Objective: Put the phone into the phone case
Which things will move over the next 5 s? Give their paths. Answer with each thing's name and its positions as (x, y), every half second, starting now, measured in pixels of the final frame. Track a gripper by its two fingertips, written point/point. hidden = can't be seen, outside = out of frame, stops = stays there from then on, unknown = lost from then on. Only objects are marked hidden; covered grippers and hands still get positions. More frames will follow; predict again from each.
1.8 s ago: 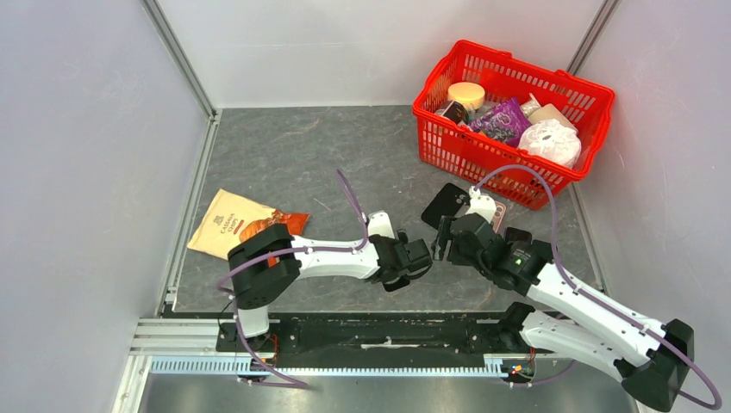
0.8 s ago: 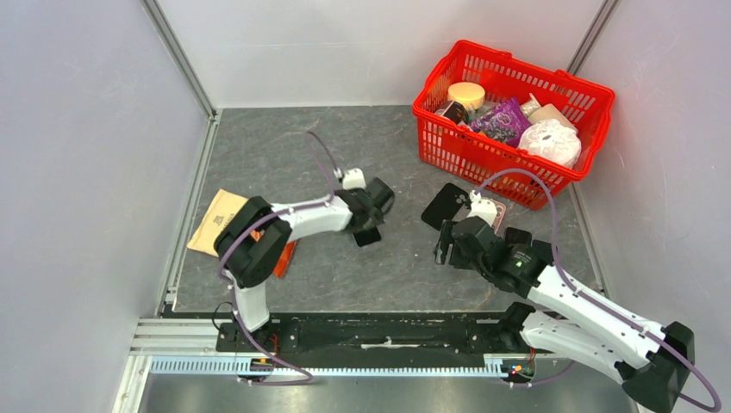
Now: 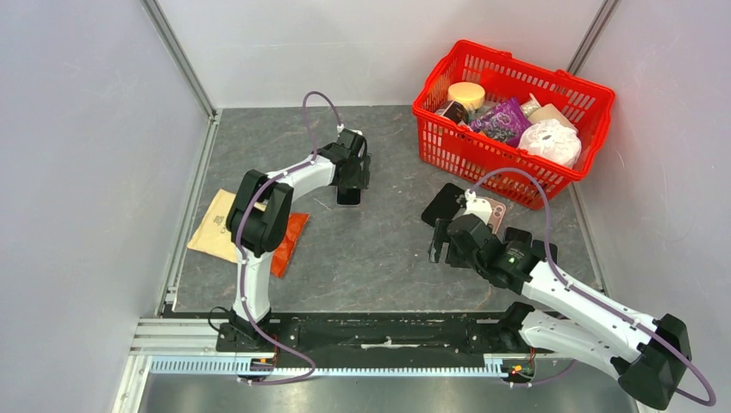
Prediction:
black phone case: (444, 205) (444, 205) (444, 205) (444, 205) (429, 214) (403, 228) (390, 238) stops
black phone with silver edge: (543, 267) (543, 267) (543, 267) (543, 267) (543, 267) (543, 267) (543, 267) (543, 267) (543, 267) (528, 264) (497, 254)
dark phone with blue edge: (515, 253) (515, 253) (515, 253) (515, 253) (515, 253) (515, 253) (515, 253) (515, 253) (515, 253) (511, 252) (495, 247)
robot's left gripper: (338, 183)/(362, 186) (342, 168)/(367, 170) (426, 196)/(442, 202) (424, 196)/(434, 200) (427, 207)/(427, 207) (382, 233)/(382, 233) (375, 241)/(375, 241) (374, 245)/(381, 245) (374, 242)/(381, 243) (375, 240)/(382, 241) (381, 237)/(388, 237)
robot's right gripper: (430, 249)/(461, 251) (441, 244)/(474, 248) (459, 241)/(493, 249) (461, 242)/(494, 250) (461, 239)/(493, 249) (499, 225)/(520, 250) (541, 245)/(549, 276) (564, 263)/(562, 293) (568, 254)/(564, 282) (550, 235)/(546, 264) (513, 228)/(512, 256)

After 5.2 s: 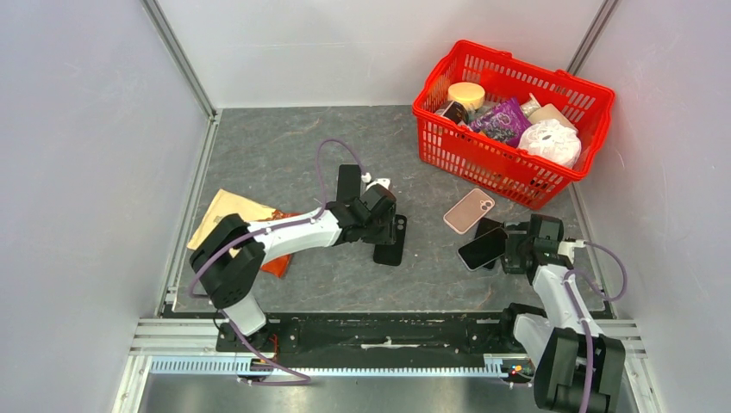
black phone with silver edge: (484, 249) (485, 249) (485, 249) (485, 249) (485, 249) (484, 249) (476, 249) (458, 246) (437, 242) (413, 237) (403, 236)
dark phone with blue edge: (488, 244) (488, 244) (488, 244) (488, 244) (488, 244) (486, 244) (480, 244) (470, 243) (467, 243) stops
robot's left gripper: (384, 238)/(394, 238) (428, 238)/(450, 247) (467, 242)/(485, 261) (470, 241)/(486, 261) (470, 242)/(487, 262) (470, 244)/(486, 264) (462, 244)/(476, 261) (442, 244)/(458, 260) (415, 238)/(435, 247) (400, 240)/(422, 246) (392, 240)/(413, 244)
robot's right gripper: (502, 229)/(502, 257) (507, 241)/(518, 272) (522, 229)/(540, 258) (528, 233)/(546, 262) (527, 233)/(545, 263) (528, 234)/(546, 265) (521, 230)/(540, 259) (513, 228)/(530, 256) (484, 225)/(501, 249) (442, 229)/(459, 248) (417, 231)/(432, 245)

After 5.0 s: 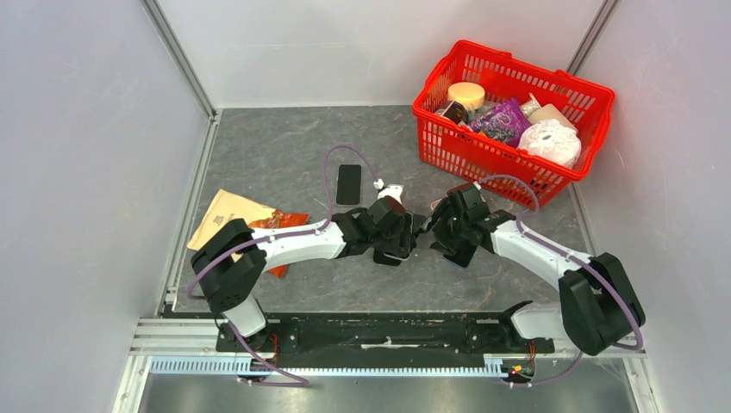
black phone case: (391, 240) (391, 240) (391, 240) (391, 240) (391, 240) (391, 240) (391, 240) (390, 240) (387, 242) (368, 256) (369, 257)
black phone with silver edge: (403, 236) (403, 236) (403, 236) (399, 235) (401, 235) (409, 237) (420, 237) (423, 240) (414, 240) (389, 242) (377, 245)
robot's left gripper: (392, 241)/(414, 244) (394, 244)/(414, 244) (394, 245)/(413, 243) (390, 247)/(413, 245) (384, 244)/(406, 245) (391, 247)/(410, 251) (379, 222)/(390, 224) (373, 233)/(382, 235) (375, 238)/(375, 238) (356, 252)/(356, 252) (354, 254)/(354, 254)
robot's right gripper: (416, 231)/(431, 245) (412, 230)/(417, 235) (412, 230)/(414, 232) (409, 226)/(410, 227) (405, 224)/(406, 225) (420, 228)/(421, 229) (430, 227)/(431, 228) (431, 231)/(432, 231) (420, 230)/(421, 231) (393, 231)/(394, 232) (380, 235)/(381, 235)

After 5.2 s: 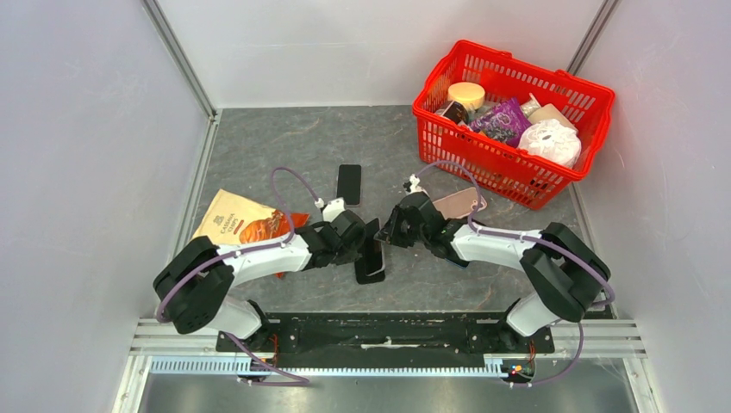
black phone case: (369, 258) (369, 258) (370, 258) (370, 258) (371, 258) (377, 260) (385, 262) stops
black phone with silver edge: (372, 246) (369, 248) (369, 253) (369, 254) (370, 257) (377, 260) (385, 262) stops
robot's left gripper: (354, 254)/(355, 254) (349, 252)/(351, 251) (351, 253)/(352, 253) (353, 252)/(353, 252) (353, 252)/(353, 252) (354, 253)/(354, 253) (357, 261)/(357, 261) (366, 267)/(366, 267) (371, 270)/(371, 270) stops
robot's right gripper: (378, 236)/(379, 236) (375, 239)/(376, 239) (373, 245)/(374, 246) (371, 245)/(372, 245) (375, 248)/(381, 249) (374, 250)/(390, 252) (379, 250)/(401, 251) (396, 254)/(412, 255) (402, 271)/(409, 271) (403, 275)/(403, 275) (402, 278)/(402, 278)

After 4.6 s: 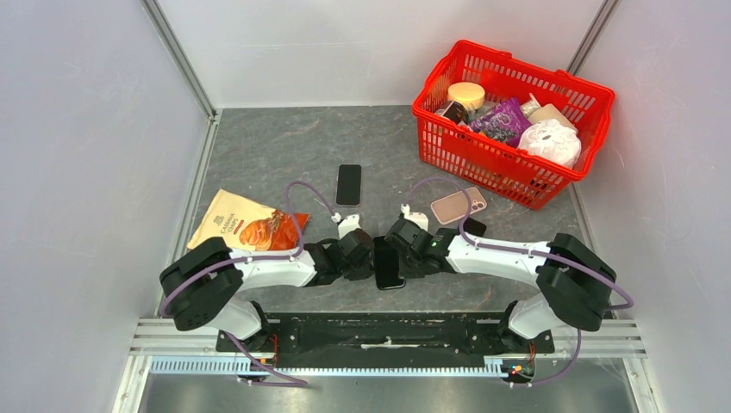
black phone case: (388, 262) (388, 262) (388, 262) (388, 262) (388, 262) (394, 267) (398, 270) (391, 273) (383, 277) stops
black phone with silver edge: (388, 262) (388, 262) (388, 262) (388, 262) (388, 262) (394, 267) (398, 270) (391, 273) (383, 277) stops
robot's left gripper: (373, 270)/(373, 270) (373, 270)/(373, 270) (367, 264)/(367, 264) (362, 246)/(362, 246) (373, 242)/(373, 242) (399, 245)/(403, 245) (370, 246)/(381, 245) (354, 275)/(370, 274) (346, 277)/(358, 276) (351, 277)/(361, 276) (353, 276)/(362, 276)
robot's right gripper: (402, 275)/(402, 275) (388, 278)/(388, 278) (397, 276)/(399, 276) (395, 278)/(415, 275) (375, 283)/(395, 279) (412, 244)/(436, 248) (406, 255)/(430, 256) (390, 271)/(414, 269) (401, 264)/(415, 265) (407, 272)/(411, 271) (408, 269)/(408, 269)

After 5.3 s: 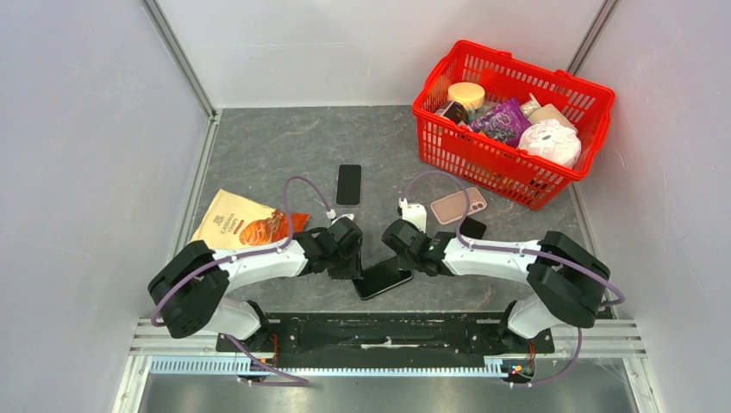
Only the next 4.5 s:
robot's right gripper: (403, 261)/(403, 261) (406, 264)/(409, 264) (408, 268)/(410, 269) (409, 272)/(413, 272) (412, 277)/(413, 277) (410, 283)/(410, 283) (419, 277)/(427, 277) (410, 274)/(424, 275) (409, 275)/(413, 275) (409, 276)/(413, 276)

